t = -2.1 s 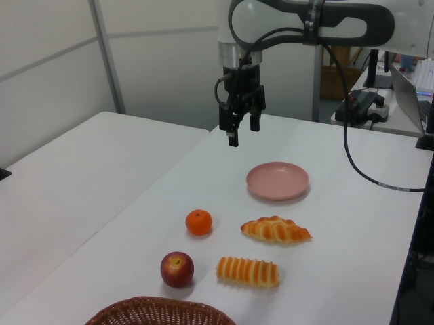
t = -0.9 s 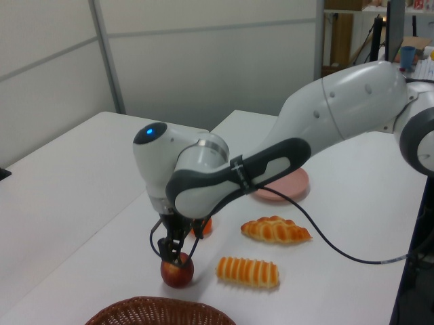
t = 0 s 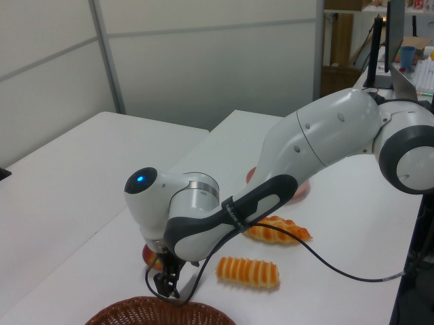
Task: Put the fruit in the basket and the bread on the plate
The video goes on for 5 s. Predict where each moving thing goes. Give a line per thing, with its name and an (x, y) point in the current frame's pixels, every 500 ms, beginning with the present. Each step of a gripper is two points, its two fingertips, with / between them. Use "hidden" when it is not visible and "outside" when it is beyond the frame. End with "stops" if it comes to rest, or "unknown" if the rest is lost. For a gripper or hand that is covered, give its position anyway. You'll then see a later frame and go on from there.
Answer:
red apple: (158, 255) (153, 261) (160, 265) (155, 261) (133, 260) (147, 321) (178, 324) (167, 323) hidden hidden hidden
striped bread roll: (248, 272) (248, 272) (248, 272) (248, 272) (248, 272) (248, 272) (248, 272) (248, 272) (248, 272) (241, 246) (249, 187)
gripper: (194, 267)/(176, 296) (178, 248)/(157, 274) (173, 252)/(151, 278) (169, 259)/(151, 280) (147, 256)/(126, 280) (158, 306)/outside (184, 265)/(166, 301) (239, 232)/(227, 263) (255, 262)/(246, 293) (247, 258)/(239, 277) (241, 180)/(237, 183)

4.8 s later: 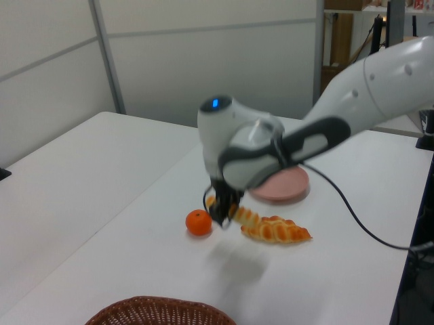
striped bread roll: (233, 211) (269, 154) (285, 171) (283, 158) (280, 179) stops
orange: (199, 222) (199, 222) (199, 222) (199, 222) (199, 222) (199, 222) (199, 222) (197, 223) (182, 222) (157, 244) (146, 312)
gripper: (234, 213)/(228, 222) (268, 160)/(264, 163) (286, 174)/(281, 177) (288, 147)/(274, 158) (282, 150)/(264, 166) (239, 176)/(220, 192) (212, 201)/(192, 219) (204, 216)/(185, 235) (191, 214)/(173, 229) (164, 240)/(143, 259) (153, 304)/outside

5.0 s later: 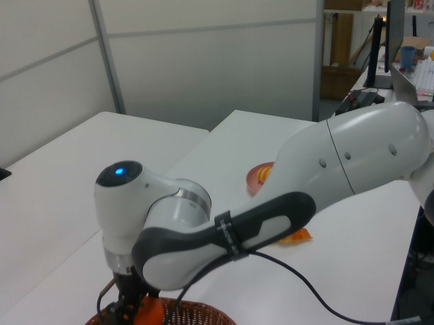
orange: (146, 312) (179, 324) (193, 323) (179, 322) stops
croissant: (275, 230) (275, 230) (275, 230) (275, 230) (275, 230) (275, 230) (275, 230) (267, 219) stops
gripper: (153, 304)/outside (155, 300)/outside (211, 211)/(188, 234) (251, 196)/(234, 216) (271, 205)/(258, 226) (279, 214)/(270, 237) (276, 217)/(267, 234) (262, 187)/(259, 190) (270, 165)/(267, 167) (275, 186)/(264, 198) (272, 213)/(258, 233)

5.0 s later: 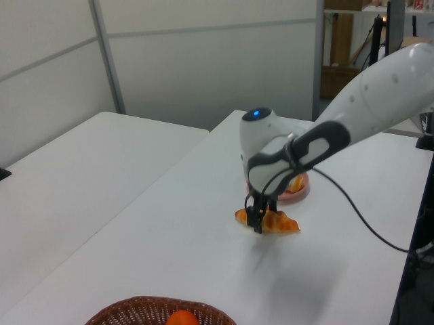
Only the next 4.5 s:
croissant: (267, 219) (258, 219) (250, 185) (265, 178) (268, 183) (266, 184) stops
gripper: (272, 213)/(258, 233) (263, 223)/(252, 239) (252, 184)/(246, 189) (266, 170)/(260, 174) (270, 177)/(261, 186) (273, 160)/(255, 175) (270, 160)/(255, 176) (260, 163)/(245, 181) (274, 138)/(259, 154) (272, 142)/(255, 159)

